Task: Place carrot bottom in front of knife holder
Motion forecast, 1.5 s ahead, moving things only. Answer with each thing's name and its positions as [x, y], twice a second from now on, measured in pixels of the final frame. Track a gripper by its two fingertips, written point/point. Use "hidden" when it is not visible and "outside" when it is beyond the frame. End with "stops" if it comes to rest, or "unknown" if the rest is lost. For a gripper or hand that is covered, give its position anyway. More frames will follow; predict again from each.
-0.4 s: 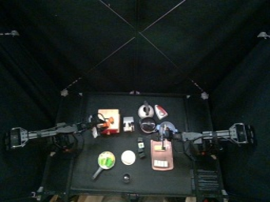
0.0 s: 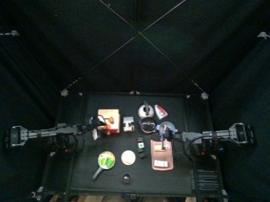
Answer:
orange carrot bottom piece: [107, 127] [118, 134] [126, 138] [130, 143]
robot's left gripper: [108, 124]/[110, 132] [118, 132]/[118, 140] [128, 136]/[128, 144] [131, 138]/[131, 146]

